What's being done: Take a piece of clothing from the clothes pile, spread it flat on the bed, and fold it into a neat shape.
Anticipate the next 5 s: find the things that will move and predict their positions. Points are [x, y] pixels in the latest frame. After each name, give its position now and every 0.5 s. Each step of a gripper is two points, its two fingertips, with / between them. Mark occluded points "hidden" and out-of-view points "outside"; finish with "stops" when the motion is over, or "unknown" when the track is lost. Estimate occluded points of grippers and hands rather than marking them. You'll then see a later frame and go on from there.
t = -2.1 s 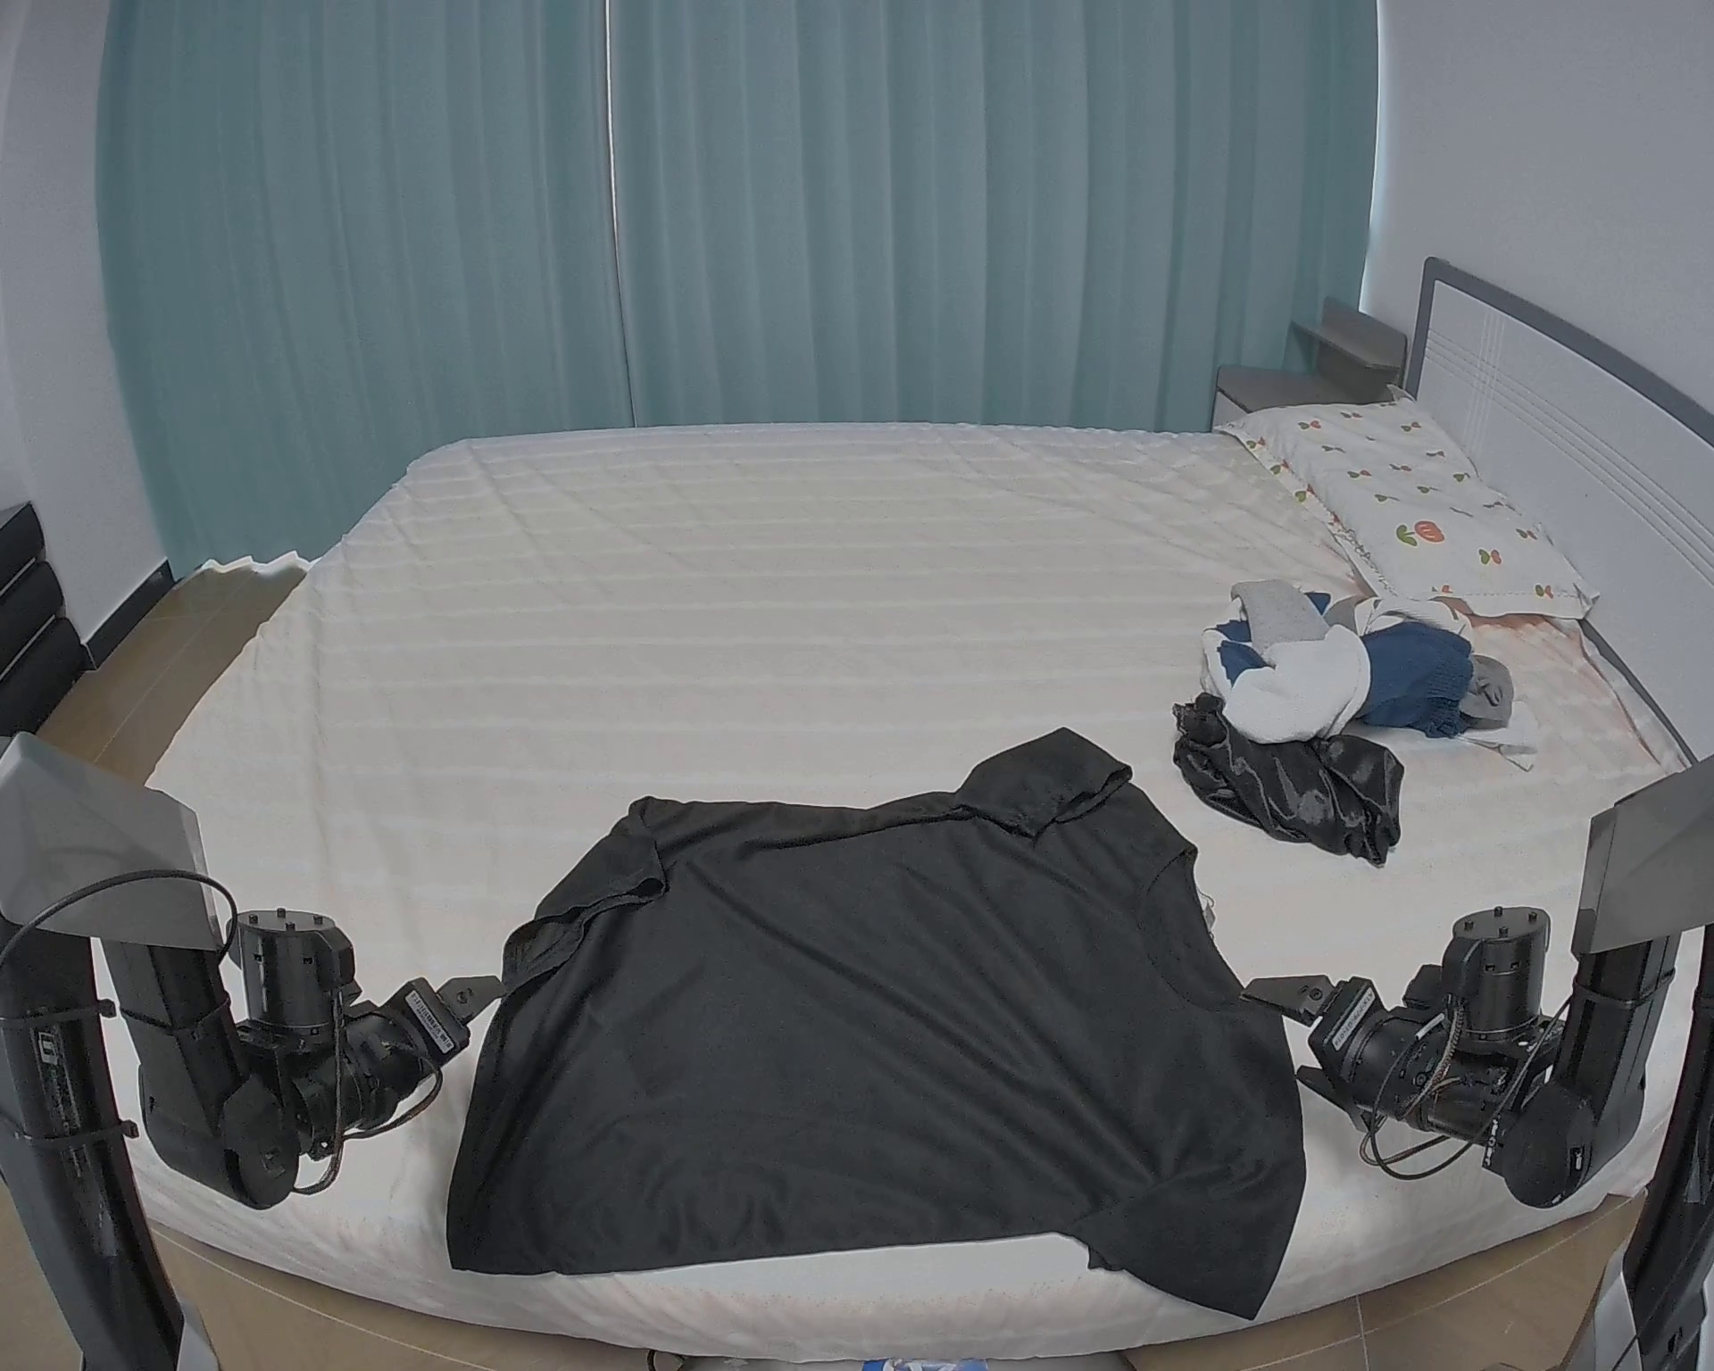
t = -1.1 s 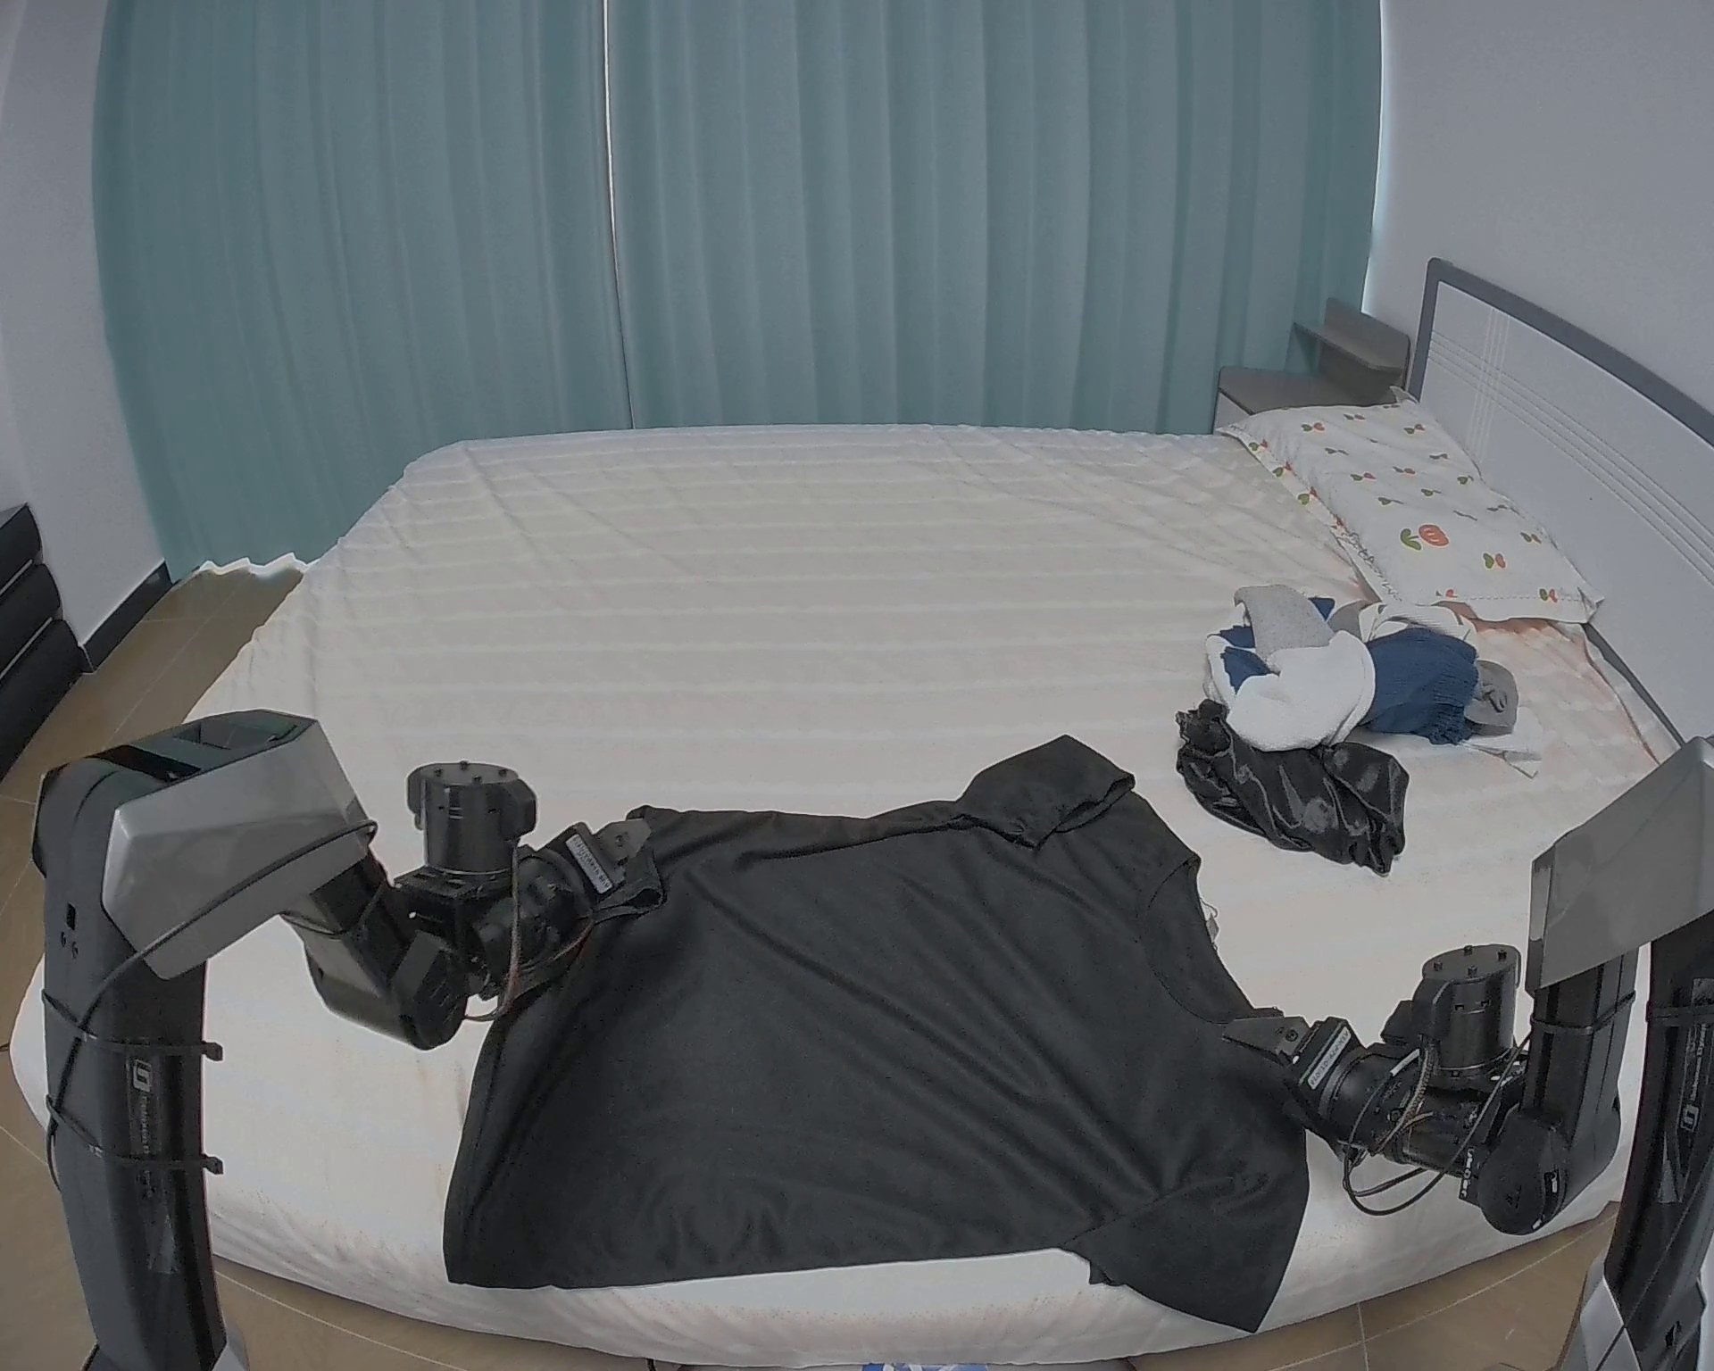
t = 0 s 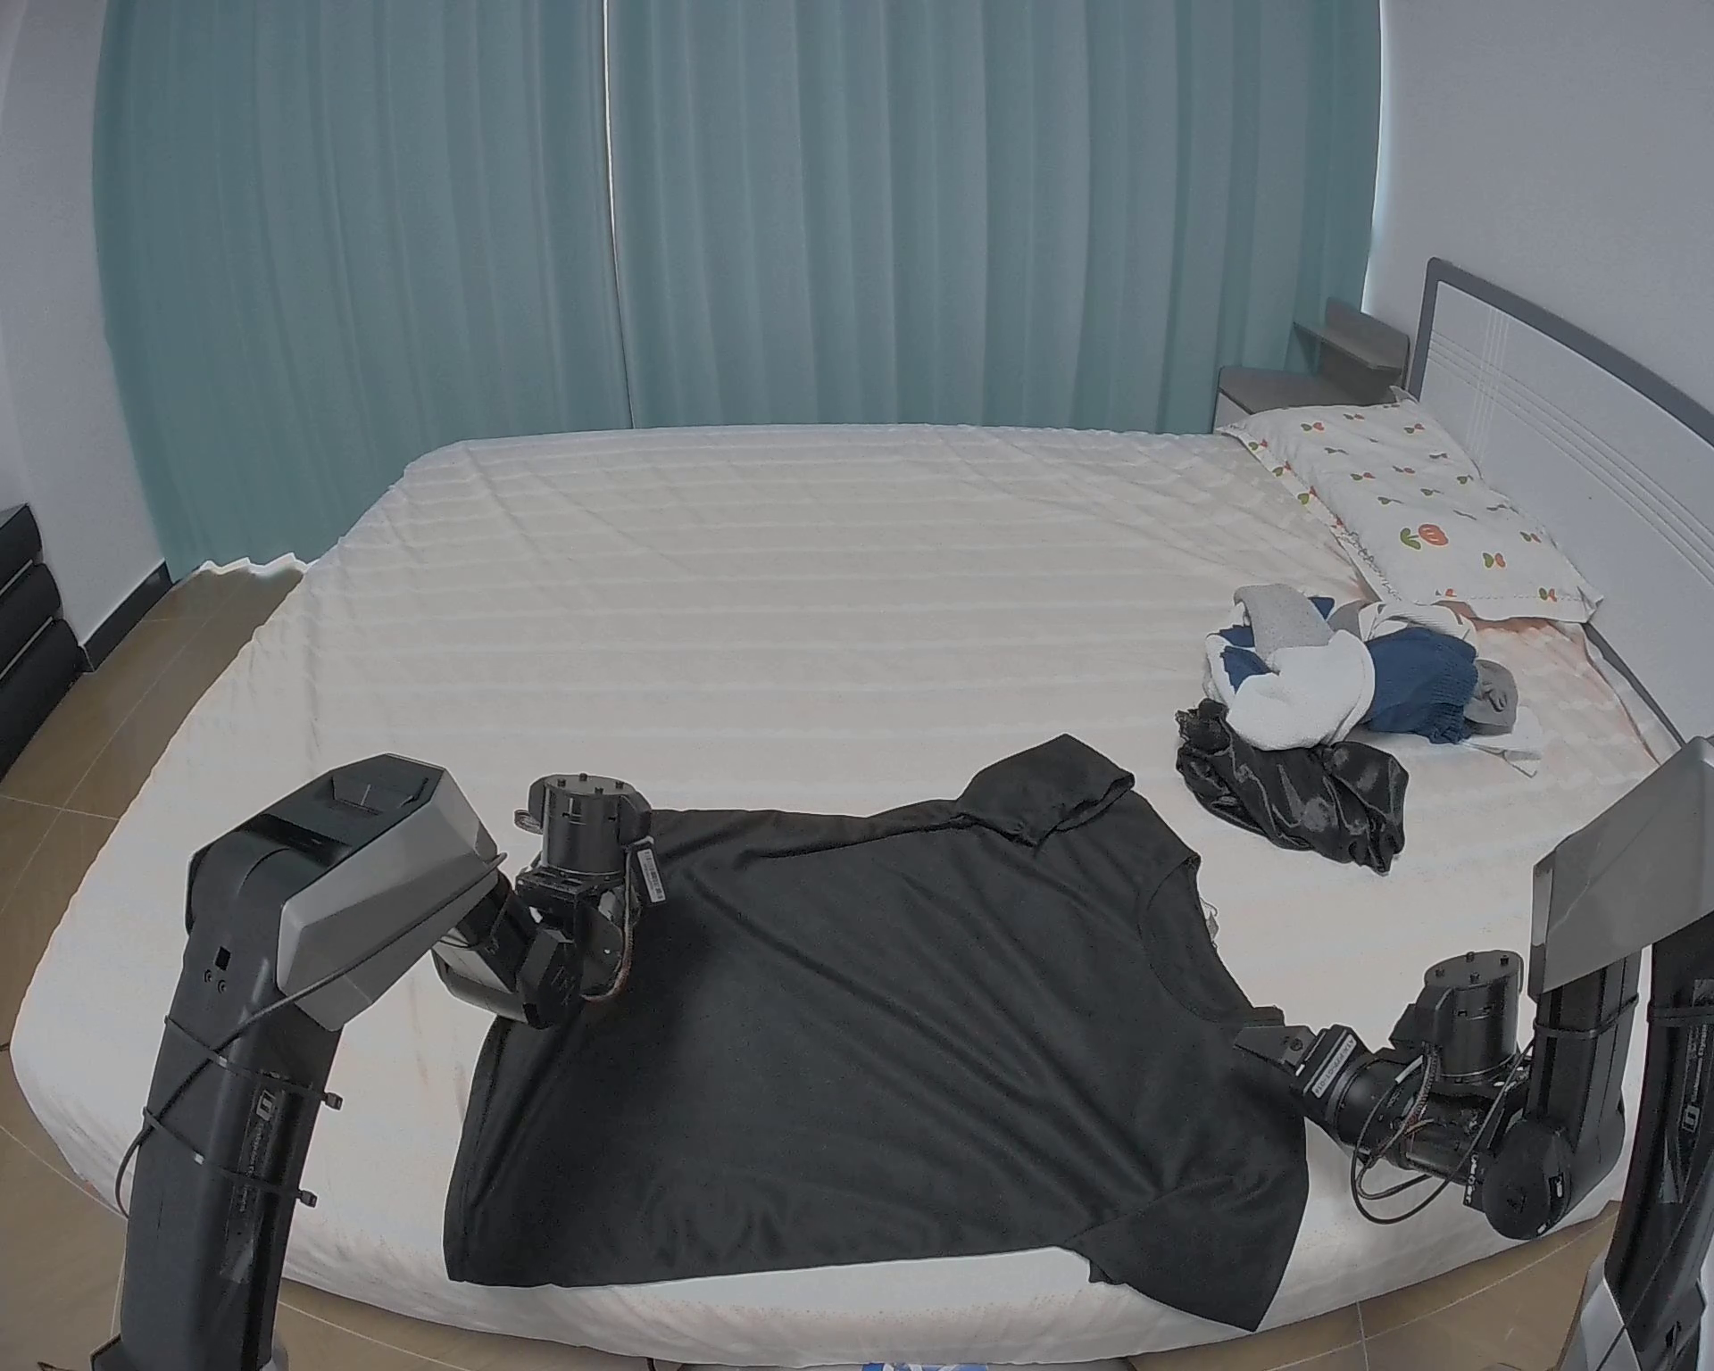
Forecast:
black T-shirt: [895, 1042] [875, 1026] [862, 1020] [868, 1026] [868, 1026] [869, 1005] [870, 984] [870, 972] stops
robot's left gripper: [601, 855]/[607, 854] [514, 793]/[519, 791] [489, 782]/[495, 779] [440, 792]/[520, 741] [442, 829]/[517, 768] [431, 987]/[506, 919] [422, 1095]/[498, 1029] [432, 1120]/[517, 1069] [447, 1162]/[545, 1125] [467, 1158]/[472, 1156] [446, 1134]/[452, 1132]
robot's right gripper: [1245, 1030]/[1307, 1098] [1248, 1031]/[1310, 1099] [1249, 1030]/[1311, 1098] [1251, 1028]/[1312, 1097] [1254, 1031]/[1315, 1099] [1251, 1043]/[1313, 1110] [1244, 1054]/[1306, 1121] [1242, 1058]/[1305, 1124] [1243, 1059]/[1307, 1125] [1233, 1097]/[1308, 1148] [1241, 1096]/[1266, 1111]

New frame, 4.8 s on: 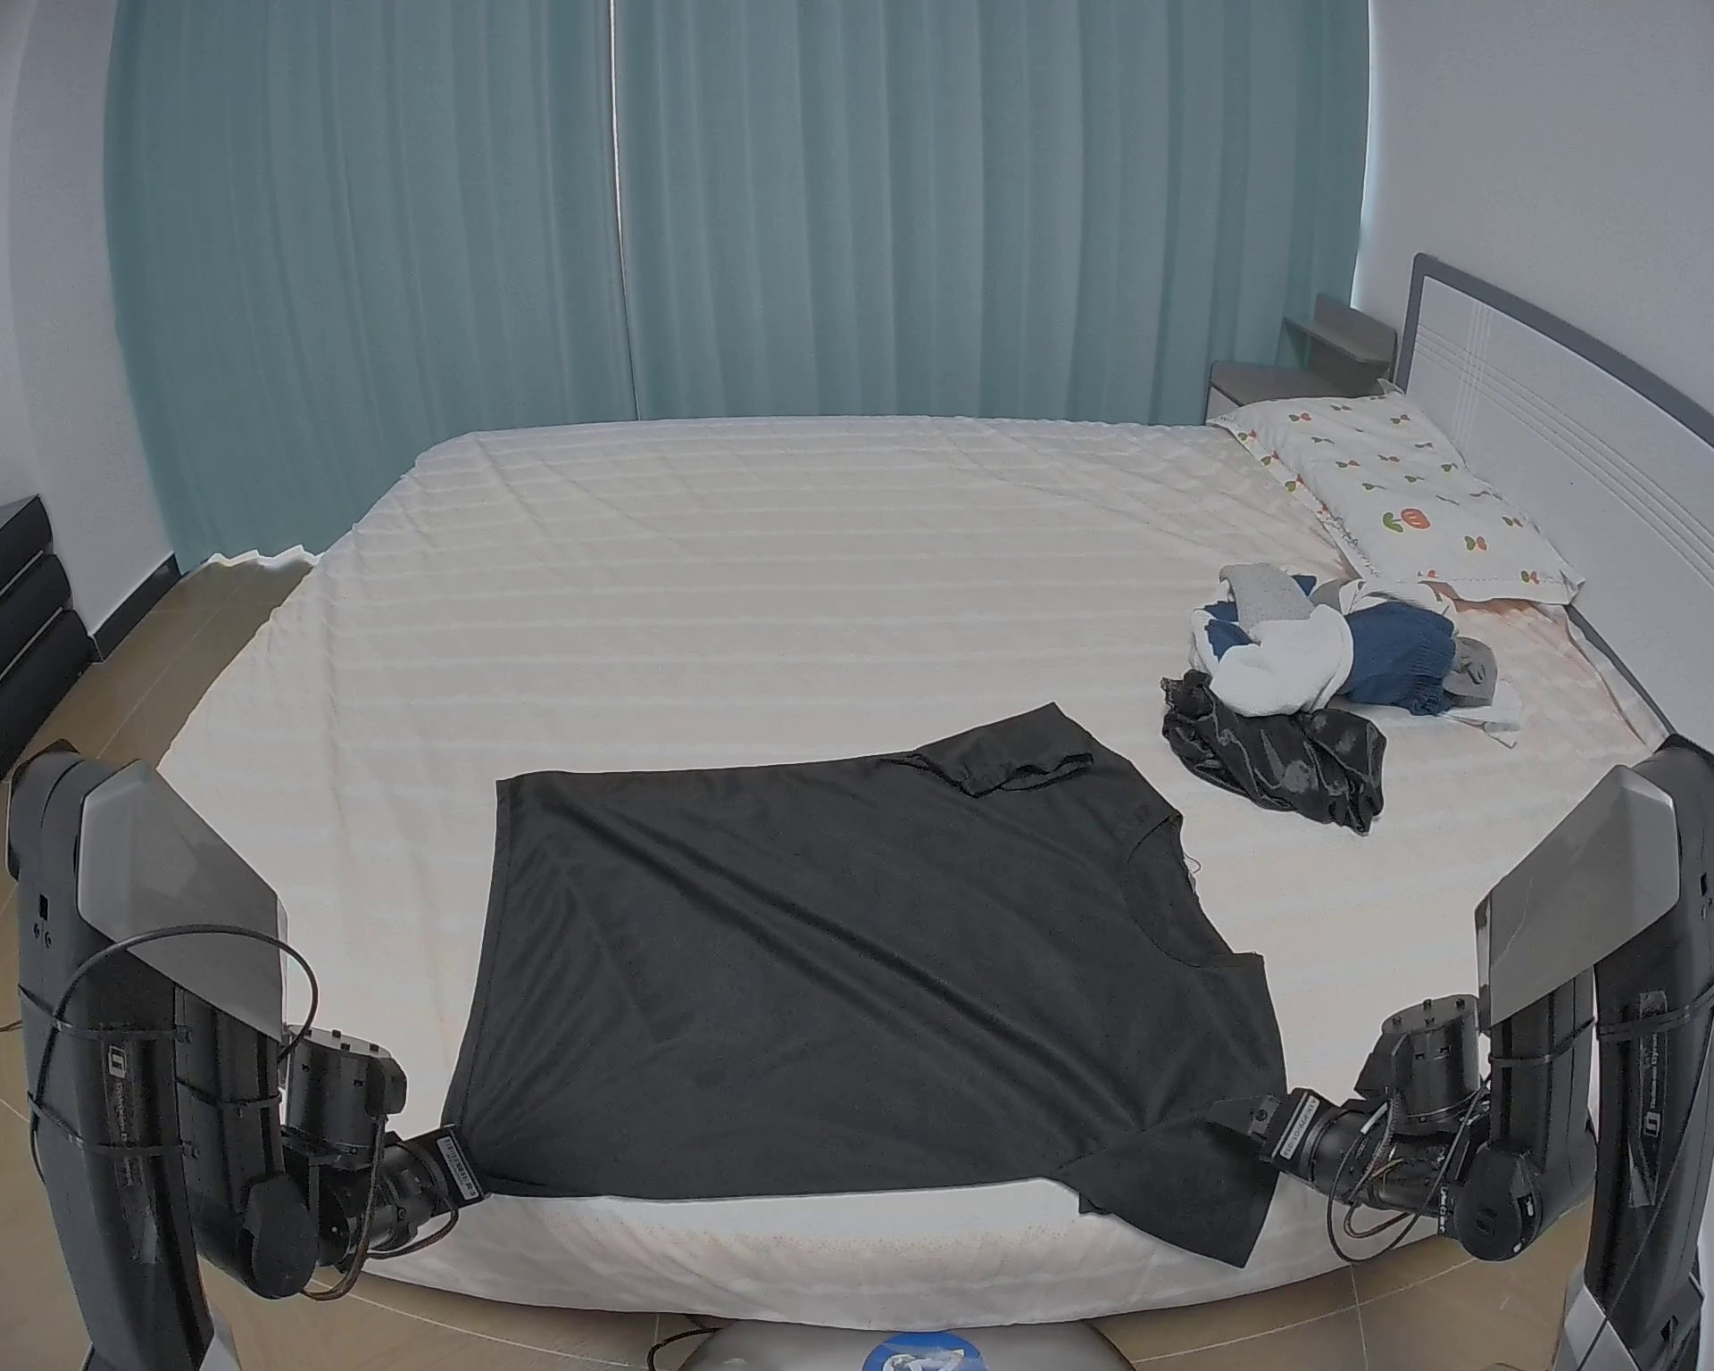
robot's left gripper: [452, 1164]/[458, 1162] [425, 1098]/[430, 1095] [433, 1064]/[438, 1061] [438, 1074]/[443, 1070] [439, 1075]/[443, 1071] [442, 1094]/[446, 1091] [411, 1131]/[416, 1129] [389, 1149]/[395, 1148] [392, 1183]/[398, 1183] [374, 1177]/[449, 1167] [368, 1149]/[468, 1119]
robot's right gripper: [1217, 1102]/[1292, 1147] [1254, 1022]/[1258, 1025] [1211, 945]/[1258, 981] [1196, 1034]/[1265, 1074] [1170, 1077]/[1224, 1100] [1256, 1154]/[1260, 1155] [1276, 1249]/[1281, 1249] [1277, 1275]/[1283, 1274] [1277, 1282]/[1283, 1280] [1244, 1236]/[1273, 1230] [1247, 1096]/[1337, 1101]

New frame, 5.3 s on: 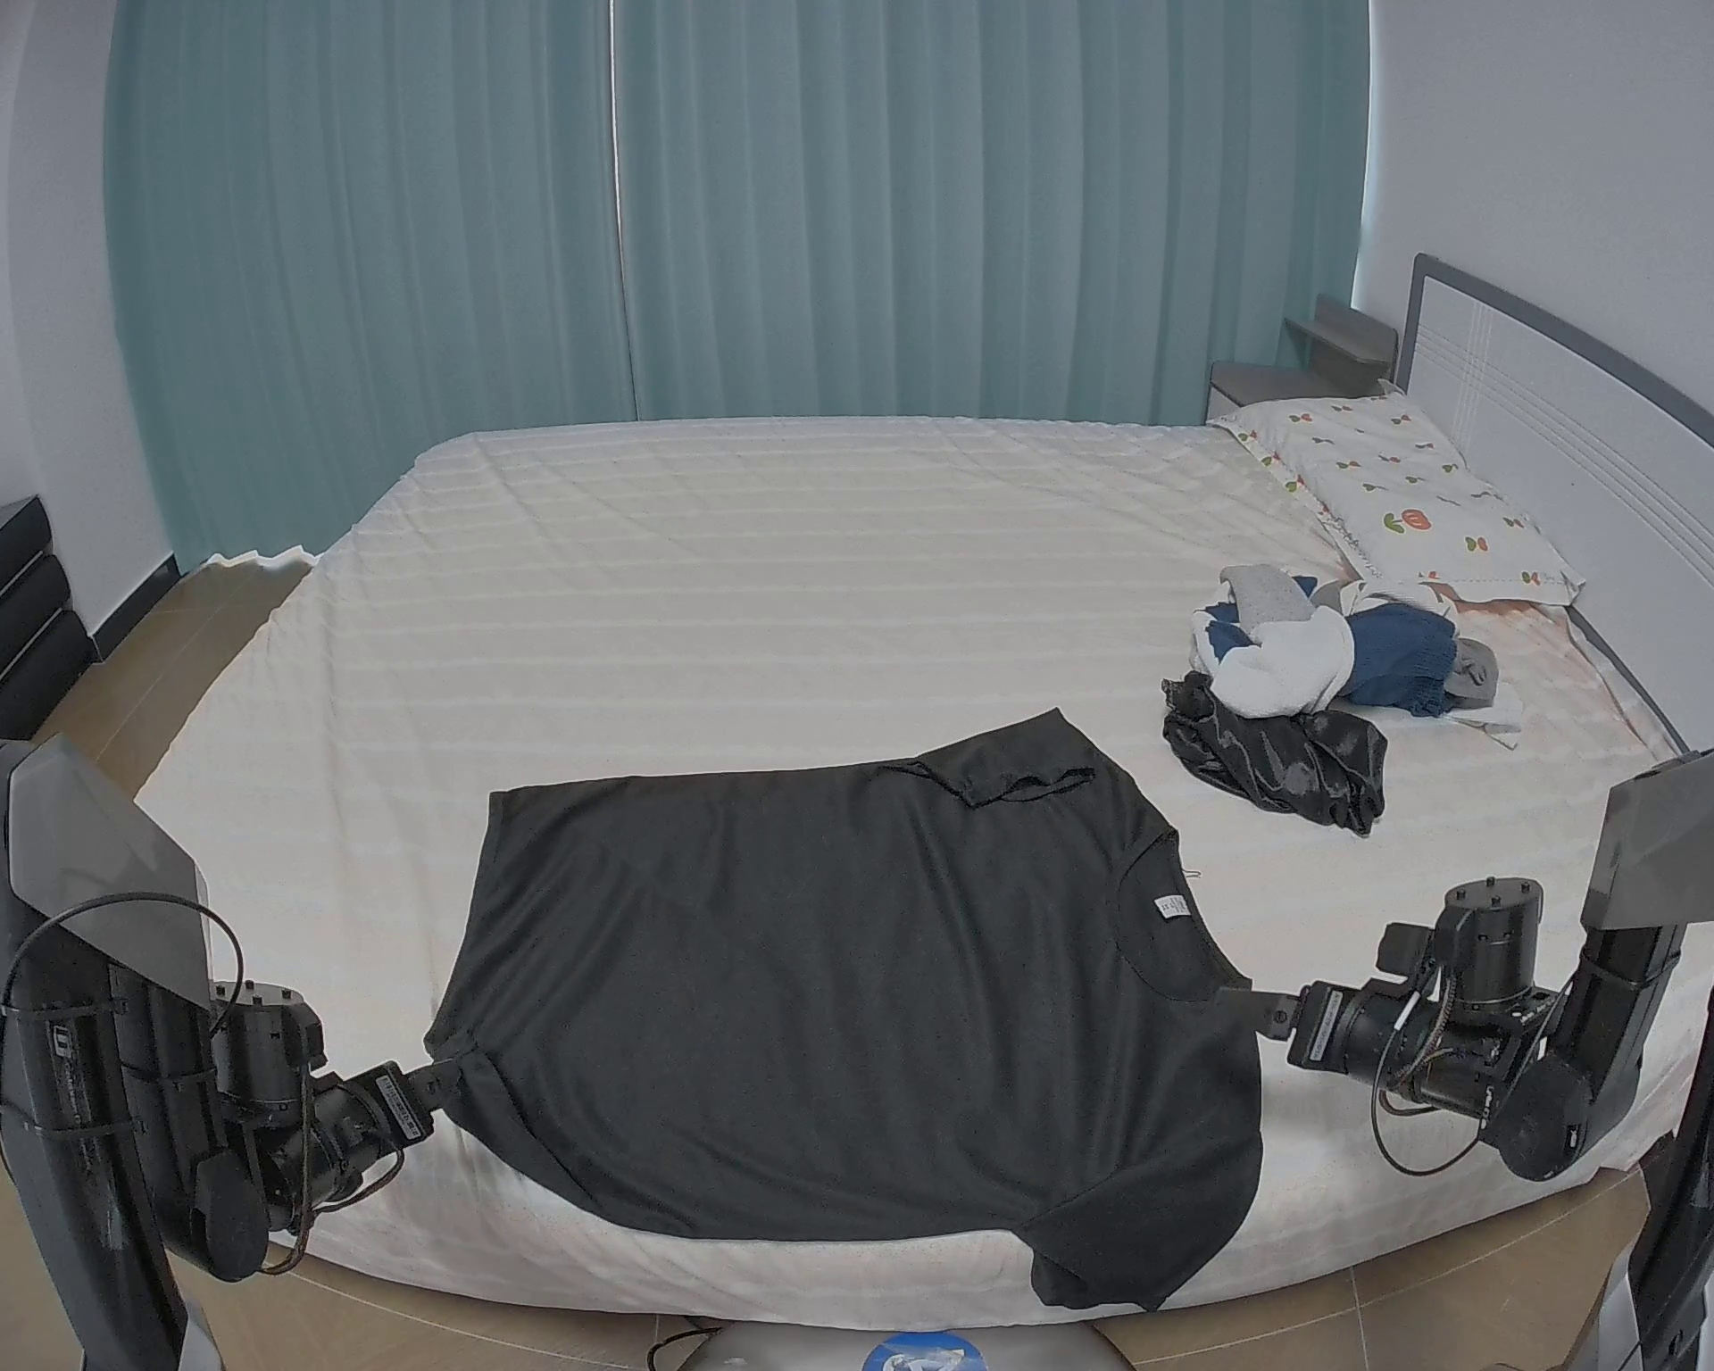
black T-shirt: [865, 999] [865, 999] [865, 999] [868, 999] [892, 1012] [895, 1015] [895, 1028] [895, 1042] stops
robot's left gripper: [357, 1109]/[452, 1070] [338, 1173]/[444, 1155] [325, 1144]/[435, 1138] [342, 1134]/[445, 1109] [362, 1140]/[464, 1115] [365, 1150]/[467, 1125] stops
robot's right gripper: [1225, 987]/[1312, 1004] [1208, 931]/[1291, 962] [1197, 906]/[1280, 939] [1130, 879]/[1214, 919] [1084, 887]/[1168, 935] [1079, 891]/[1162, 939] [1056, 826]/[1134, 884] [1023, 772]/[1096, 834] [1019, 766]/[1088, 831] [1022, 731]/[1076, 802] [1048, 587]/[1088, 656]

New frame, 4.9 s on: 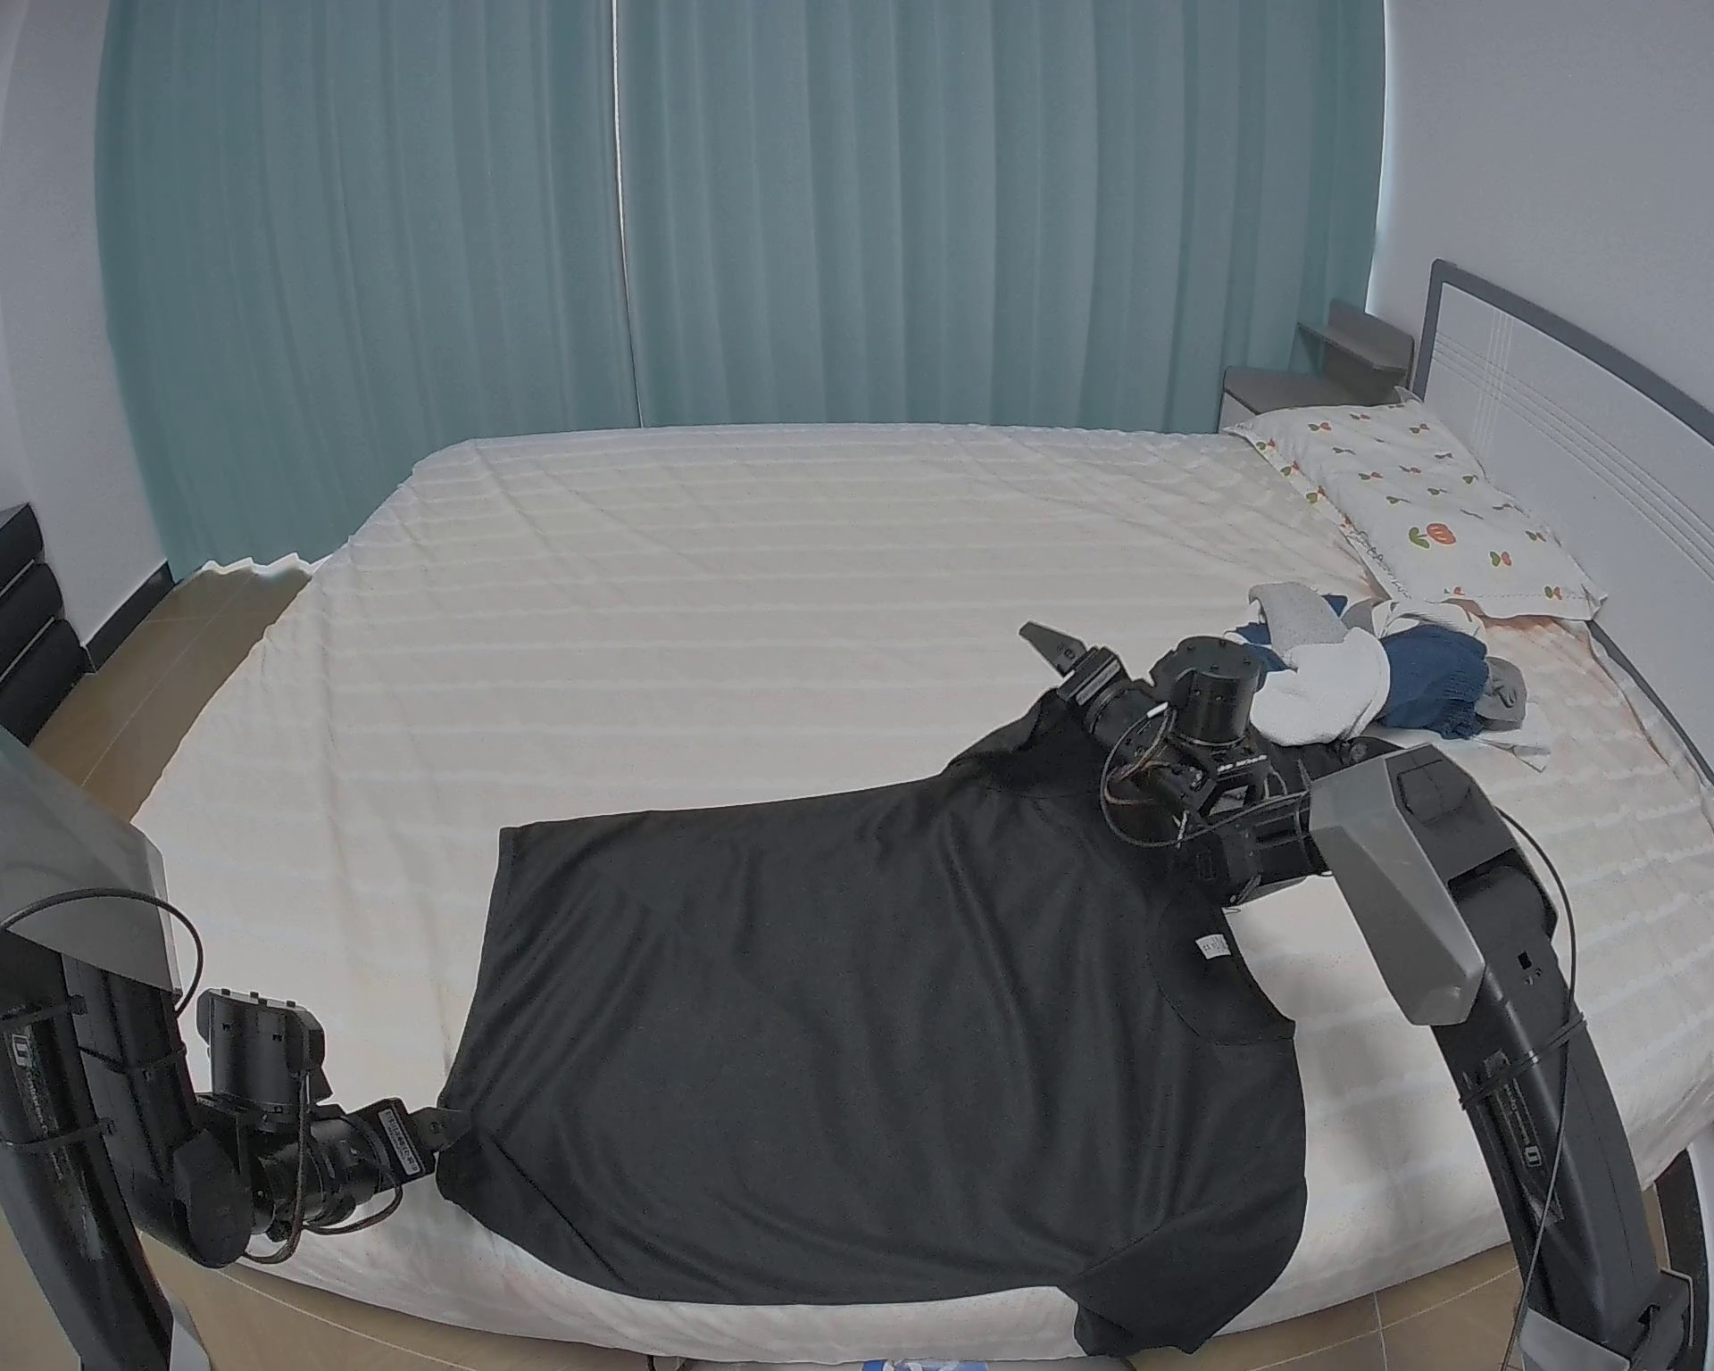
robot's left gripper: [366, 1158]/[462, 1121] [366, 1162]/[461, 1124] [369, 1155]/[464, 1116] [372, 1159]/[464, 1120] [372, 1164]/[465, 1126] [372, 1165]/[466, 1127] [373, 1161]/[466, 1122] [380, 1145]/[469, 1101] [408, 1169]/[496, 1127] [440, 1153]/[516, 1126] [436, 1210]/[442, 1209]
robot's right gripper: [1041, 617]/[1083, 687] [1010, 689]/[1063, 750] [1047, 712]/[1107, 775] [1004, 665]/[1057, 730] [1001, 688]/[1068, 732] [1018, 590]/[1089, 634] [1055, 625]/[1126, 673] [1080, 744]/[1153, 790] [1142, 879]/[1221, 924] [1215, 1025]/[1296, 1062] [1223, 1039]/[1303, 1073]

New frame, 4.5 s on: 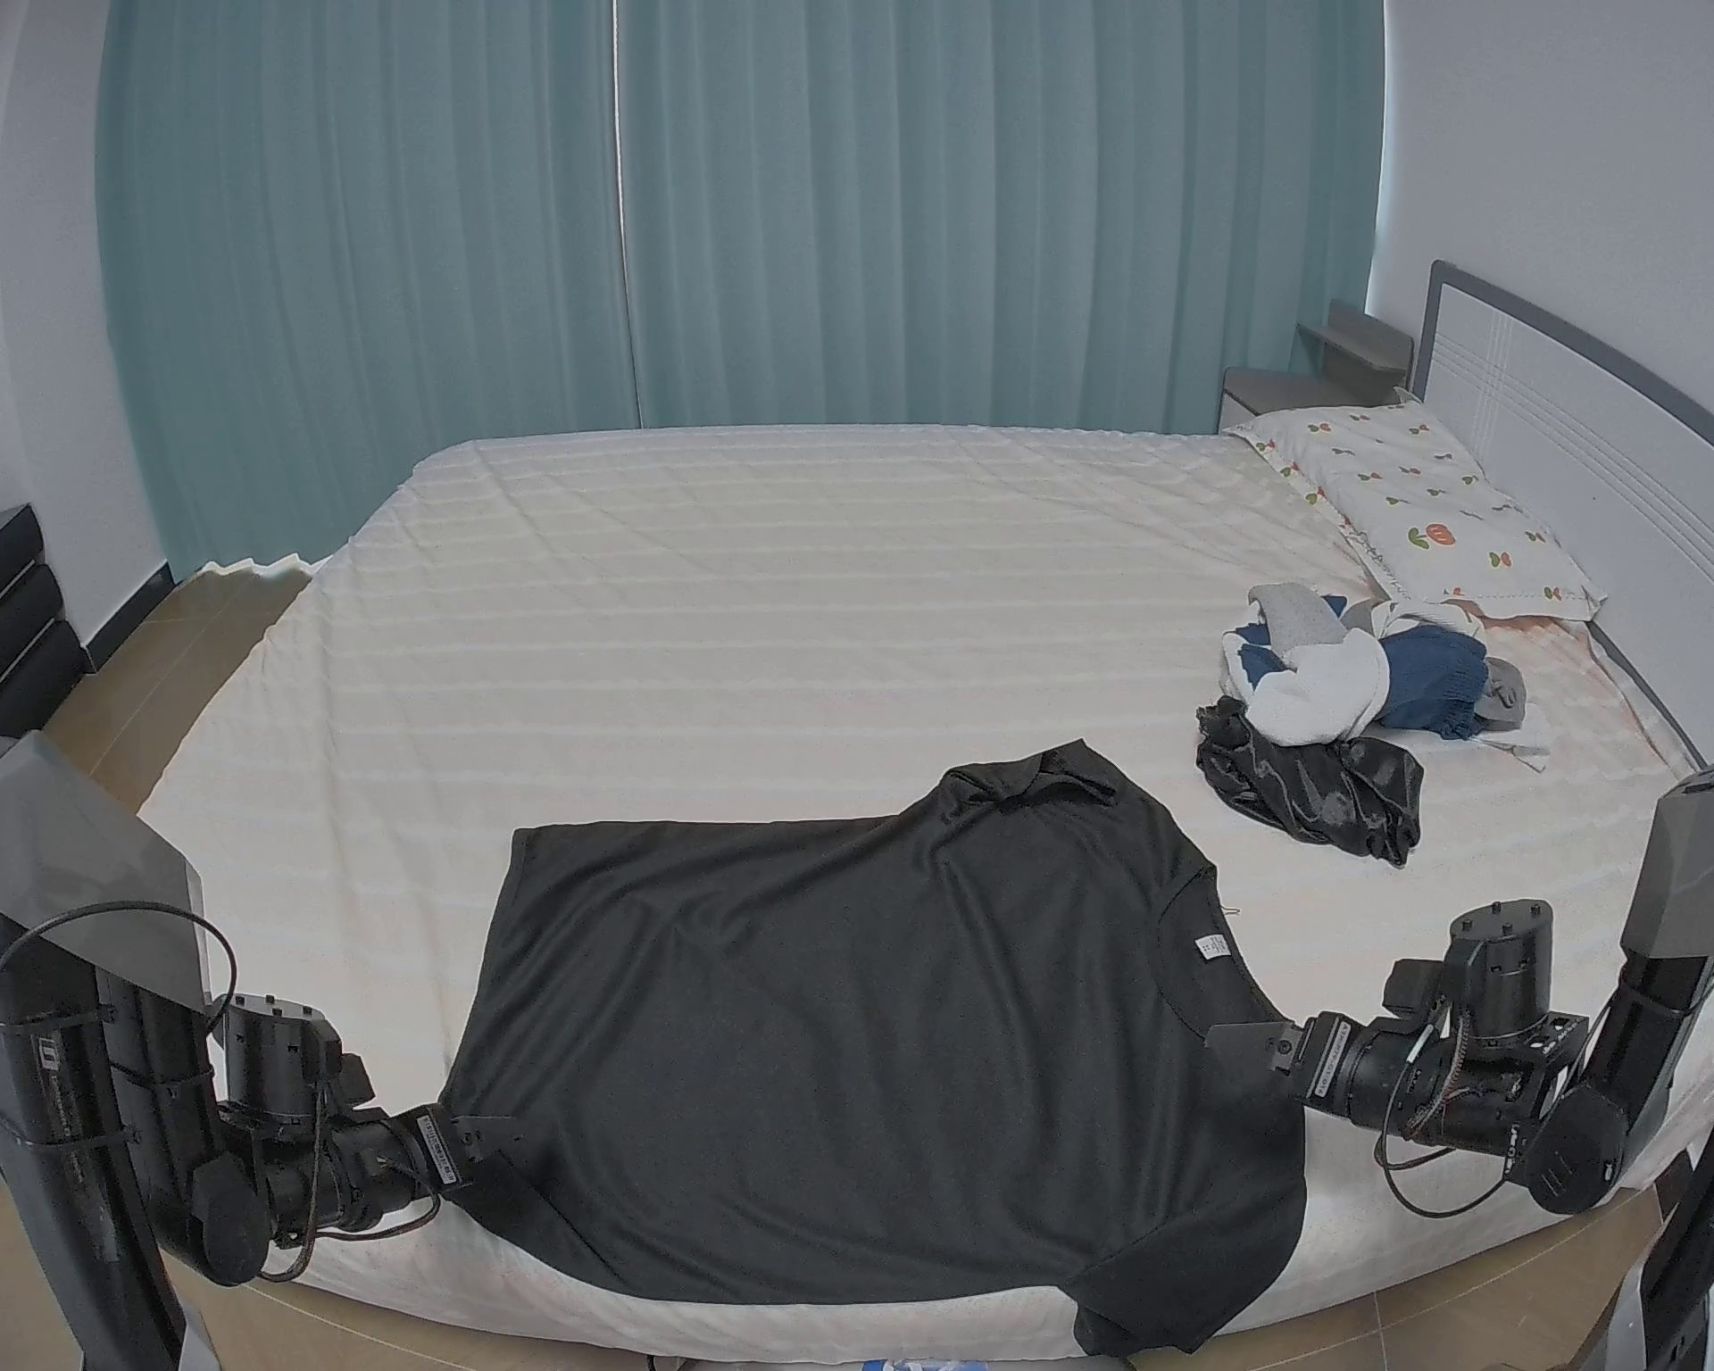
black T-shirt: [897, 1052] [895, 1055] [893, 1057] [890, 1035] [887, 998] [884, 961] [886, 956] [889, 952] [890, 946] stops
robot's left gripper: [440, 1153]/[516, 1126] [436, 1210]/[442, 1209] [389, 1204]/[484, 1188] [387, 1200]/[485, 1174] [392, 1171]/[483, 1131] [416, 1053]/[499, 1000] [437, 1016]/[519, 962] [463, 998]/[547, 948] [485, 988]/[556, 949] [486, 930]/[490, 927] [461, 893]/[465, 890]
robot's right gripper: [1215, 1025]/[1296, 1062] [1223, 1039]/[1303, 1073] [1232, 1075]/[1313, 1106] [1228, 1110]/[1313, 1140] [1239, 1098]/[1321, 1132] [1237, 1041]/[1313, 1079] [1246, 1025]/[1267, 1036] [1270, 963]/[1274, 966] [1269, 959]/[1272, 961] stops

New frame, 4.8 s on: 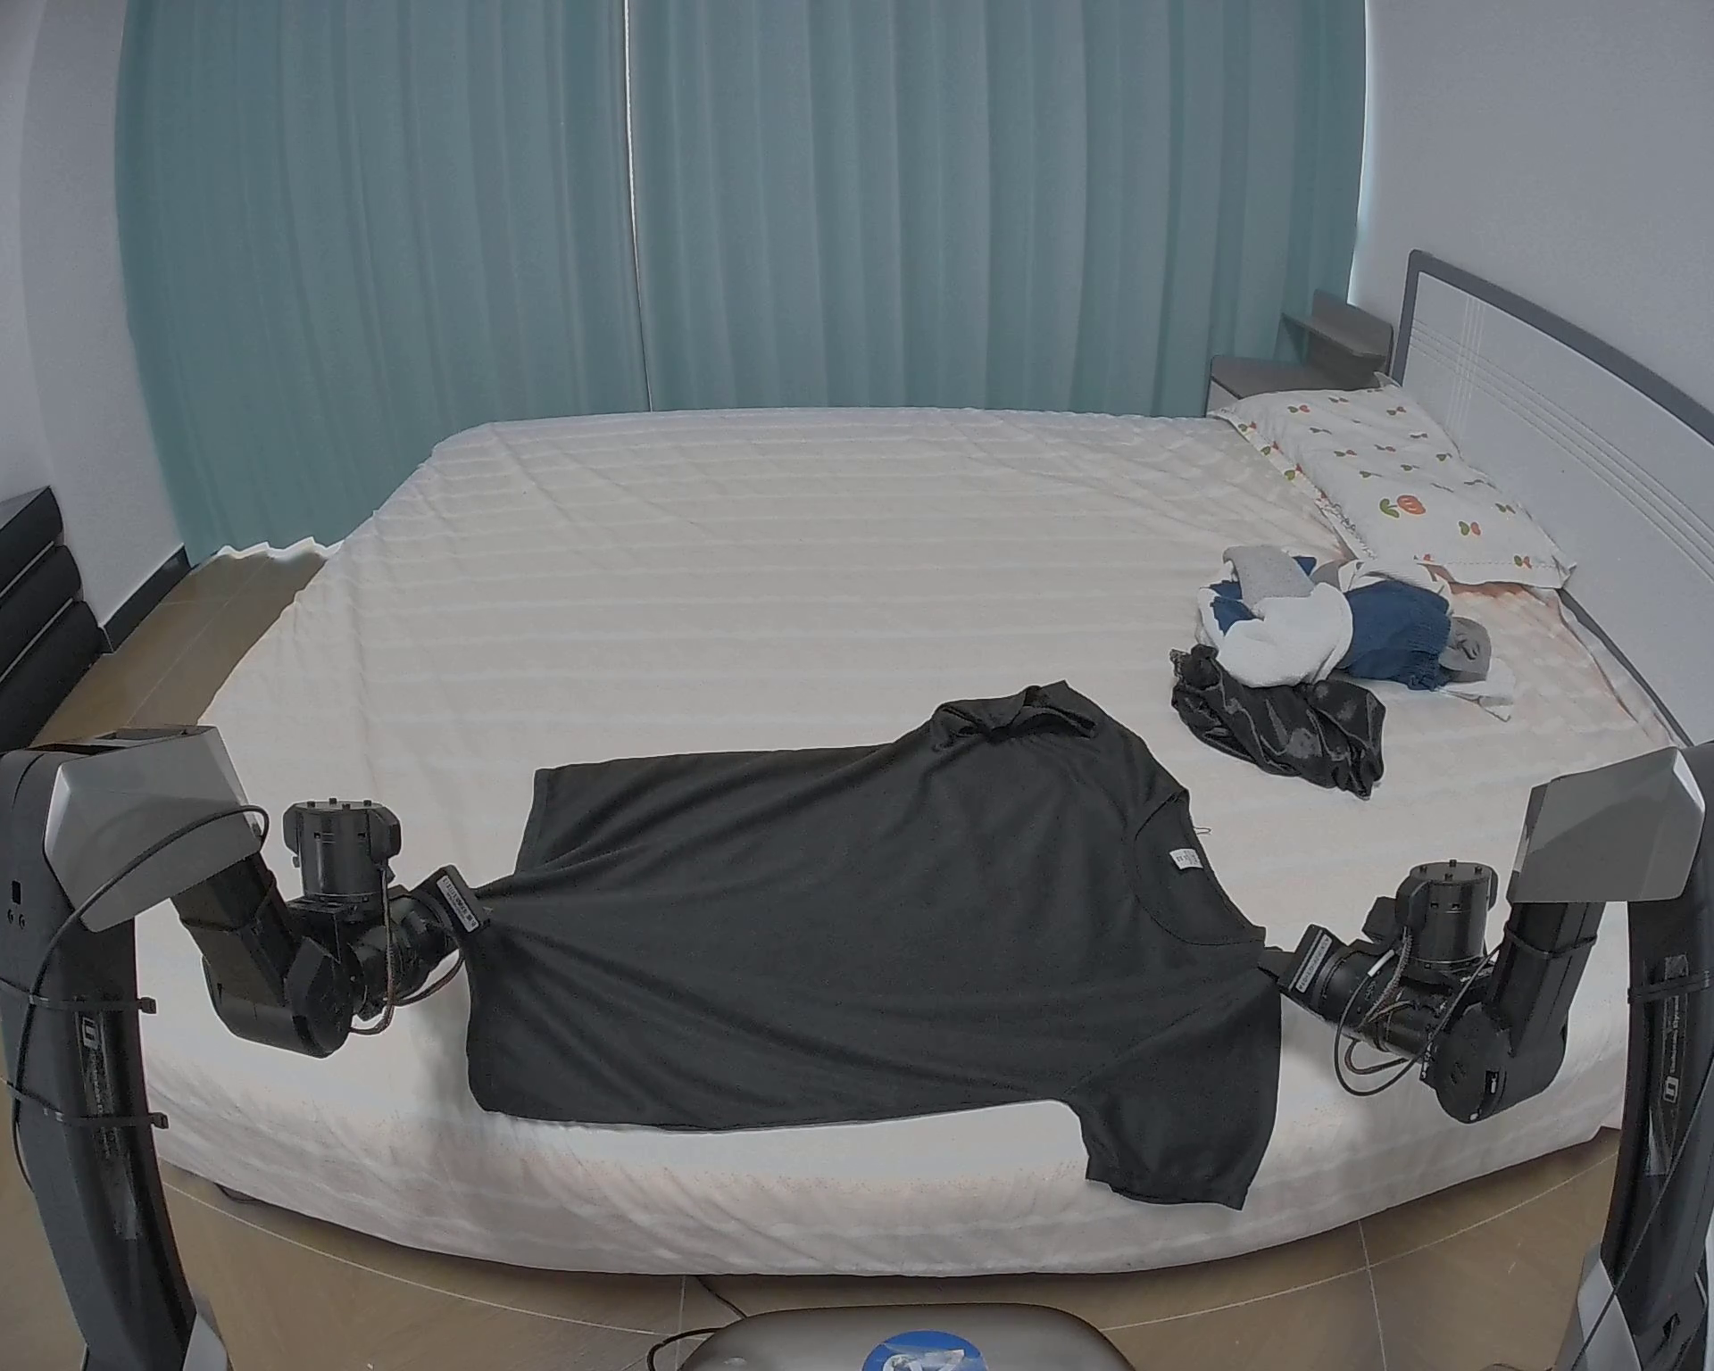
robot's left gripper: [466, 910]/[470, 906] [448, 908]/[487, 876] [435, 950]/[507, 889] [455, 1033]/[541, 996] [501, 1006]/[506, 1004] [491, 983]/[496, 981] [464, 1024]/[545, 994] [474, 1065]/[562, 1052] [493, 1045]/[580, 1036] [527, 1052]/[533, 1052] [513, 1063]/[518, 1061]
robot's right gripper: [1271, 948]/[1275, 951] [1270, 952]/[1274, 955] [1270, 961]/[1274, 964] [1270, 974]/[1273, 976] [1267, 973]/[1271, 976] [1270, 971]/[1273, 973] [1271, 976]/[1274, 978] [1269, 978]/[1273, 981] [1266, 977]/[1270, 979] [1262, 966]/[1266, 968] [1238, 976]/[1302, 1018]

